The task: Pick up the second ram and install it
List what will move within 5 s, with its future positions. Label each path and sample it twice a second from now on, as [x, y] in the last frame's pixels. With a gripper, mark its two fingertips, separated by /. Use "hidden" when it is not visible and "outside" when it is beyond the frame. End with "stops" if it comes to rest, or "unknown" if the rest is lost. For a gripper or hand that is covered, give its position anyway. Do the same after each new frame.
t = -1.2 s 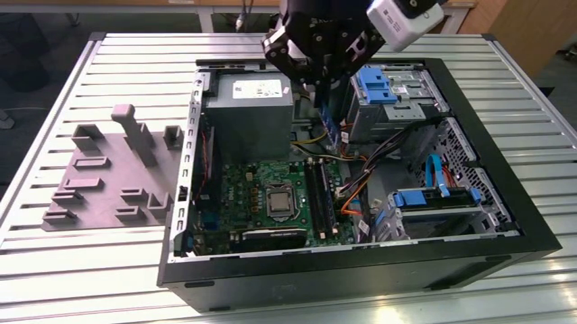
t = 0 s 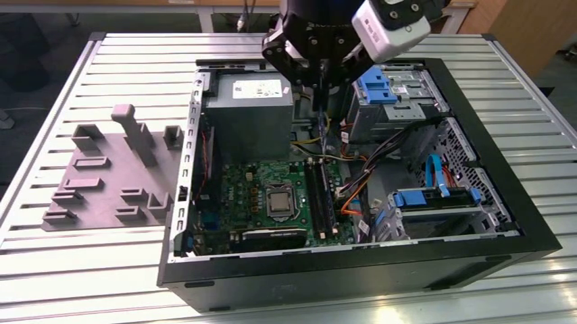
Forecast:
blue RAM stick: [323, 127] [322, 128] [321, 129] [320, 130] [319, 132] [319, 133] [318, 135] [318, 136] [317, 138] [316, 142] [318, 147]
gripper: [320, 116]/[317, 116] [320, 117]/[317, 117] [320, 117]/[317, 117] [320, 118]/[317, 118] [320, 120]/[317, 120] [319, 122]/[316, 122] [319, 124]/[316, 123] [319, 125]/[316, 125] [319, 126]/[316, 126] [318, 129]/[315, 129] [317, 132]/[315, 132]

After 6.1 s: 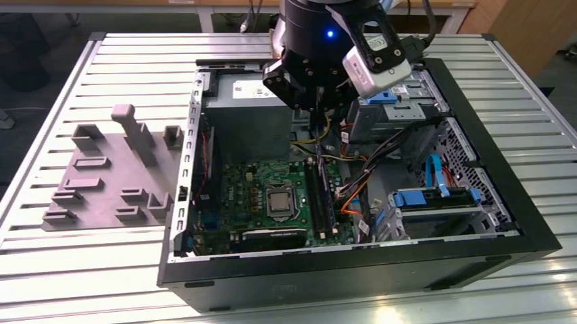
blue RAM stick: [319, 150] [319, 152] [320, 154] [320, 157] [319, 160] [319, 164] [318, 168] [317, 171] [318, 172] stops
gripper: [317, 134]/[314, 134] [317, 134]/[314, 134] [317, 135]/[314, 135] [316, 137]/[313, 138] [316, 145]/[313, 145] [316, 148]/[313, 148] [315, 151]/[312, 151] [313, 154]/[310, 154] [312, 155]/[310, 155] [315, 157]/[312, 157] [315, 159]/[312, 159]

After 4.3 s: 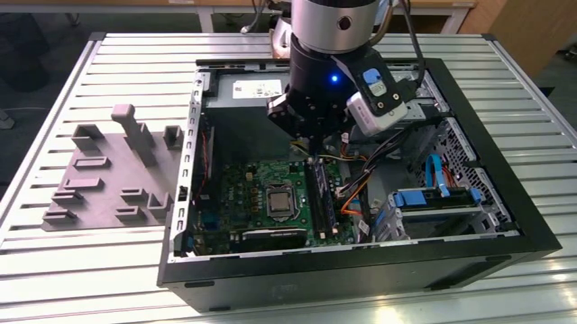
blue RAM stick: [319, 173] [319, 174] [319, 176] [320, 178] [321, 181] [321, 183] [321, 185] [321, 187] stops
gripper: [314, 156]/[312, 156] [315, 158]/[312, 158] [315, 161]/[313, 161] [316, 164]/[314, 164] [317, 167]/[315, 167] [318, 170]/[315, 170] [317, 173]/[315, 173] [318, 176]/[316, 176] [317, 179]/[315, 179] stops

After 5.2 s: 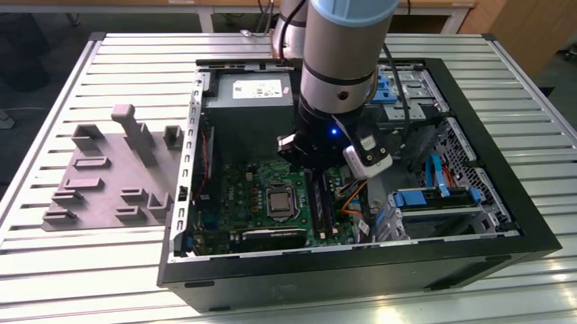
gripper: [316, 183]/[314, 183] [316, 185]/[314, 185] [316, 188]/[314, 188] [316, 189]/[314, 189] [317, 191]/[314, 191] stops

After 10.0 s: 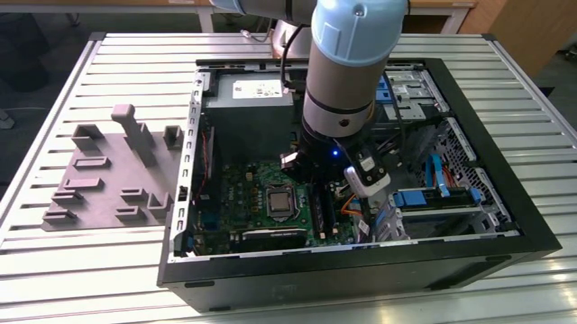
gripper: [316, 195]/[314, 195] [316, 195]/[314, 195] [316, 195]/[314, 195] [317, 195]/[314, 195] [320, 194]/[310, 195] [322, 188]/[312, 189] [323, 184]/[312, 185] [319, 184]/[316, 184] [319, 185]/[317, 185] stops

